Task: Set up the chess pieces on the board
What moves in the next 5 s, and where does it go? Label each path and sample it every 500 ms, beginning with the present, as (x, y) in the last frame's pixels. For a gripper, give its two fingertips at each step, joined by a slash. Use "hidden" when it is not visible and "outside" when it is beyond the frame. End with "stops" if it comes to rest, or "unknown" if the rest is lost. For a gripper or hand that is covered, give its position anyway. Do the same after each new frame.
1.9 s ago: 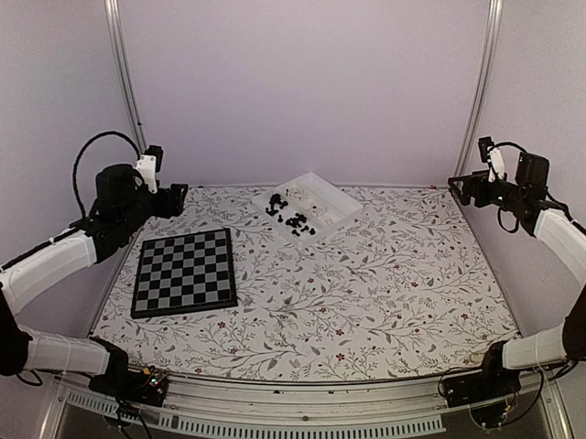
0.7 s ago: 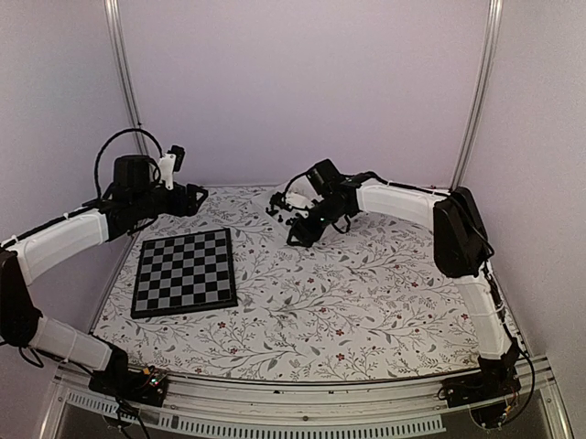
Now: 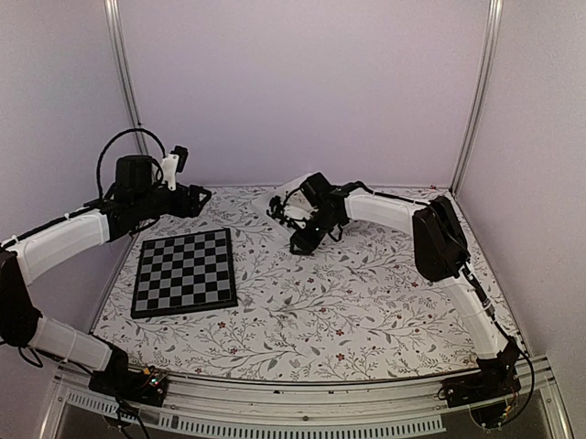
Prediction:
black and grey chessboard: (185, 273) (185, 273) (185, 273) (185, 273) (185, 273) (214, 277) (240, 281) (250, 283) (250, 283) (251, 282) (254, 280)
translucent tray of chess pieces: (308, 209) (309, 219) (323, 235) (356, 244) (364, 245) (364, 245) (366, 246) (368, 246) stops
black chess piece: hidden (277, 218) (293, 241) (322, 246) (330, 246) (330, 246) hidden (331, 249) stops
black chess piece: (280, 219) (292, 235) (323, 257) (352, 265) (358, 266) (358, 266) (359, 267) (360, 267) stops
black chess pawn: (270, 212) (279, 230) (305, 257) (334, 265) (341, 265) (341, 265) (342, 266) (343, 266) (343, 266) (343, 266) (350, 267)
robot's left gripper: (189, 191)/(211, 195) (189, 191)/(211, 195) (149, 217)/(178, 215) (121, 249)/(149, 241) (136, 260)/(163, 250) (163, 251)/(186, 243) (210, 241)/(239, 247) (180, 284)/(212, 276) (186, 307)/(218, 298) (188, 303)/(219, 293) (187, 298)/(219, 290)
robot's right gripper: (293, 252)/(303, 240) (312, 261)/(318, 253) (356, 272)/(362, 265) (391, 284)/(397, 277) (391, 270)/(400, 257) (381, 260)/(388, 246) (346, 257)/(351, 243) (303, 247)/(308, 230) (291, 264)/(300, 248) (293, 261)/(304, 245) (293, 263)/(304, 250)

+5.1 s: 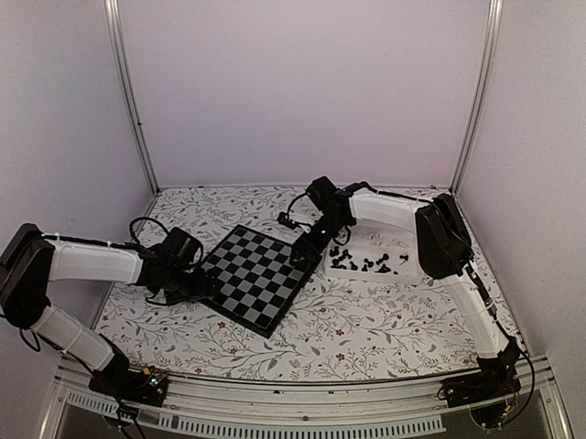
black and grey chessboard: (255, 280) (265, 289) (275, 293) (275, 294) (275, 294) (279, 304) stops
translucent tray of chess pieces: (373, 247) (387, 248) stops
black chess piece: (335, 250) hidden hidden hidden hidden hidden hidden (356, 260) stops
black chess piece: (364, 268) (384, 272) stops
black chess pawn: (351, 267) (369, 274) hidden hidden hidden hidden hidden (374, 275) stops
robot's left gripper: (187, 297)/(219, 289) (202, 283)/(231, 279) (234, 291)/(259, 291) (209, 267)/(242, 265) (195, 273)/(227, 268) (222, 278)/(253, 277) (231, 240)/(263, 243) (251, 190)/(277, 199) (255, 205)/(279, 218) stops
robot's right gripper: (293, 264)/(304, 251) (313, 295)/(322, 282) (328, 317)/(335, 304) (330, 318)/(337, 304) (329, 316)/(337, 301) (335, 335)/(340, 318) (347, 319)/(349, 301) (380, 249)/(385, 243) (375, 251)/(378, 247) (355, 257)/(358, 253) (353, 258)/(356, 255)

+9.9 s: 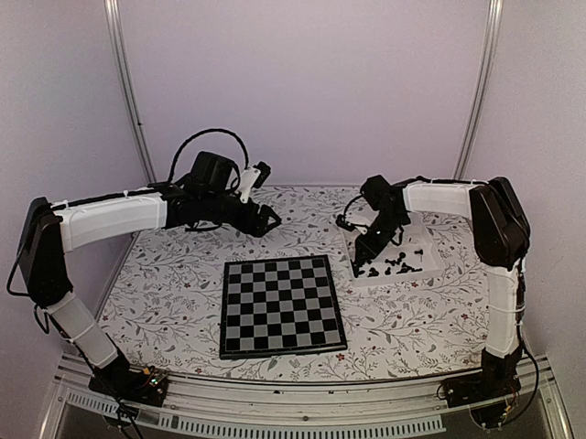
black chess piece: (358, 260) (357, 259) (354, 260) (323, 317) (321, 332) (318, 337) stops
robot's left gripper: (257, 211)/(279, 222) (257, 211)/(279, 223) (256, 213)/(278, 224) (256, 211)/(278, 222) (256, 211)/(278, 222) (256, 211)/(278, 222) (256, 211)/(278, 222) (256, 211)/(278, 222) (293, 227)/(311, 246) (317, 241)/(335, 262) (313, 239)/(332, 261)
robot's right gripper: (358, 260)/(361, 257) (360, 256)/(361, 255) (355, 260)/(356, 258) (325, 316)/(325, 314) (323, 332)/(323, 330) (319, 334)/(319, 332) (319, 335)/(318, 332) (326, 322)/(324, 309) (389, 242)/(394, 237) (390, 254)/(396, 249) (387, 267)/(392, 262)

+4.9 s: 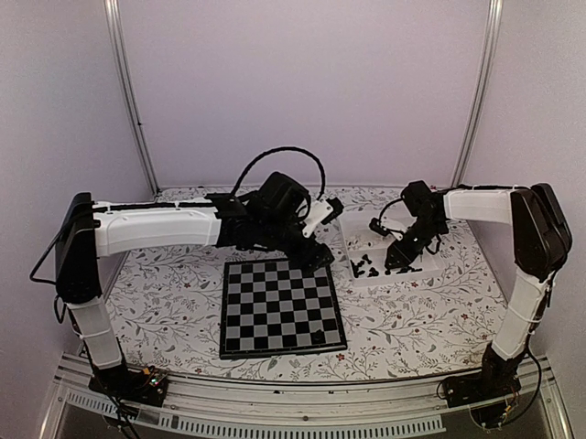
black chess piece: (388, 272) (388, 272) (377, 276) (349, 298) (333, 315) (333, 321) stops
robot's left gripper: (314, 240)/(332, 261) (311, 239)/(330, 260) (301, 234)/(321, 254) (252, 216)/(276, 225) (240, 214)/(265, 219) (241, 215)/(265, 220) (241, 218)/(265, 222) stops
robot's right gripper: (387, 267)/(392, 261) (388, 271)/(390, 269) (388, 258)/(389, 257) (348, 278)/(348, 276) (333, 316)/(332, 315) (333, 321)/(333, 319) (334, 327)/(333, 317) (362, 253)/(364, 246) (362, 268)/(365, 261) (365, 273)/(369, 266) (368, 277)/(372, 270)

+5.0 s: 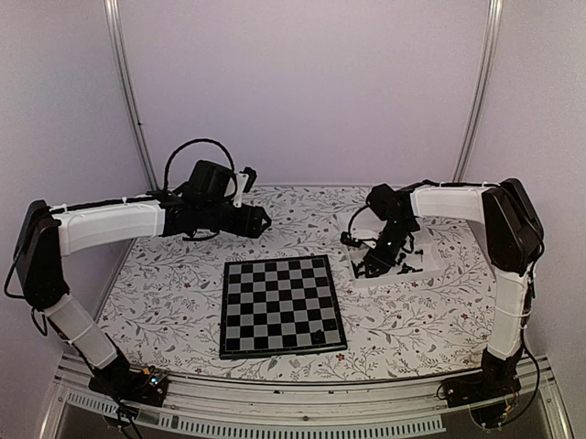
black chess pawn: (369, 275) (368, 274) (343, 272) (319, 284) (310, 320) (317, 327) stops
robot's left gripper: (245, 218)/(269, 222) (247, 217)/(270, 222) (245, 216)/(269, 222) (226, 211)/(250, 216) (219, 213)/(243, 218) (219, 215)/(243, 220) (221, 217)/(245, 222) (229, 211)/(252, 215) (237, 208)/(259, 212) stops
robot's right gripper: (368, 277)/(372, 270) (372, 273)/(372, 271) (365, 264)/(366, 263) (310, 281)/(311, 279) (310, 316)/(310, 315) (316, 324)/(316, 320) (312, 304)/(312, 292) (379, 246)/(382, 241) (389, 253)/(394, 247) (390, 265)/(395, 259) (391, 268)/(395, 263)

